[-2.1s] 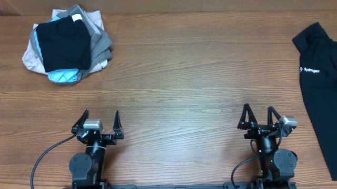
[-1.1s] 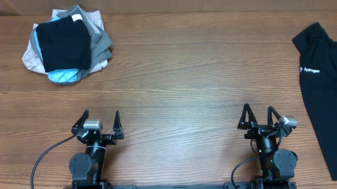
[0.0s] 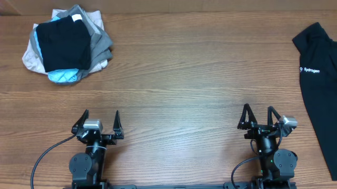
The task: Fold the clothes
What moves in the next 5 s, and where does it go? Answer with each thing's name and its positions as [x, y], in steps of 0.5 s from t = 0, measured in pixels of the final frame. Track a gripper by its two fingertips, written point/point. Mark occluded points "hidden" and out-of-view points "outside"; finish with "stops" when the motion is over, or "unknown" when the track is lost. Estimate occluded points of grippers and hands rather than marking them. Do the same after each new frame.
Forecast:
robot's right gripper: [245, 106]/[268, 108] [245, 106]/[268, 108] [245, 106]/[268, 108] [245, 106]/[268, 108] [245, 106]/[268, 108] [245, 106]/[268, 108] [230, 113]/[244, 108] [247, 110]/[269, 97] [289, 38]/[318, 53] [301, 71]/[324, 86] [301, 70]/[322, 81]

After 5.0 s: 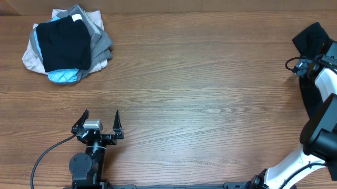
black T-shirt with white logo: [324, 85] [324, 85] [324, 85] [324, 85] [324, 85] [307, 86] [236, 85] [200, 99] stops
robot's right gripper: [301, 70]/[322, 81] [299, 75]/[316, 83] [305, 76]/[321, 85] [297, 74]/[314, 83] [306, 80]/[306, 80] [261, 69]/[261, 69] [187, 89]/[187, 89] [167, 118]/[167, 118] [190, 92]/[218, 95] [204, 90]/[227, 101] [201, 98]/[221, 114]

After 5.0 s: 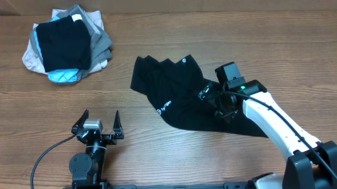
black T-shirt with white logo: [198, 100] [198, 100] [198, 100] [198, 100] [198, 100] [198, 100] [198, 100] [198, 100] [191, 100] [175, 100] [166, 102]
robot's left gripper: [88, 111]/[116, 111] [89, 111]/[117, 111] [108, 105]/[132, 115] [110, 96]/[135, 103] [128, 72]/[148, 75] [124, 74]/[143, 75] [126, 74]/[145, 75] [140, 75]/[144, 75] [128, 91]/[128, 91] [90, 97]/[98, 95] [87, 93]/[111, 87]

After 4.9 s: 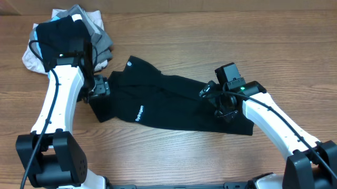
black T-shirt with white logo: [166, 102] [166, 102] [166, 102] [166, 102] [166, 102] [163, 103] [156, 111] [158, 114] stops
robot's left gripper: [83, 99]/[104, 94] [117, 79]/[139, 75] [126, 80]/[147, 76] [112, 82]/[134, 76] [125, 82]/[130, 81] [121, 77]/[121, 77] [94, 92]/[97, 91] [88, 105]/[115, 97] [97, 102]/[122, 96] [83, 109]/[106, 100] [96, 104]/[106, 100]

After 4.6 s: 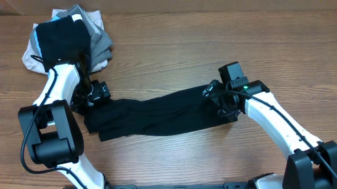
black T-shirt with white logo: [158, 114] [158, 113] [158, 113] [158, 113] [158, 112] [154, 109] [150, 107] [153, 121] [153, 128] [168, 109] [179, 114]
robot's left gripper: [84, 109]/[107, 99] [98, 103]/[104, 100] [98, 104]/[105, 100] [97, 104]/[105, 100] [97, 104]/[106, 100] [100, 103]/[100, 103] [87, 87]/[87, 87] [81, 113]/[82, 112] [63, 119]/[64, 119] [66, 55]/[80, 49] [87, 67]/[105, 58]
robot's right gripper: [206, 96]/[225, 112] [206, 94]/[225, 110] [212, 79]/[231, 93] [211, 86]/[225, 96] [217, 93]/[222, 96] [224, 95]/[224, 95] [241, 87]/[241, 87] [269, 105]/[269, 105] [289, 107]/[289, 107] [265, 52]/[265, 52] [238, 49]/[262, 66]

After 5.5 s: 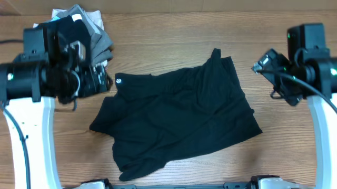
robot's left gripper: [85, 93]/[111, 84] [99, 127]/[127, 121] [106, 168]/[131, 162] [112, 127]/[134, 119] [109, 87]/[130, 79] [109, 85]/[126, 80] [118, 81]/[118, 81] stops
robot's right gripper: [257, 72]/[282, 93] [261, 88]/[287, 111] [257, 87]/[283, 108] [256, 80]/[282, 101] [248, 79]/[273, 97] [246, 73]/[270, 89] [235, 41]/[257, 56] [209, 47]/[228, 56] [201, 57]/[221, 63] [210, 57]/[222, 61] [220, 63]/[220, 63]

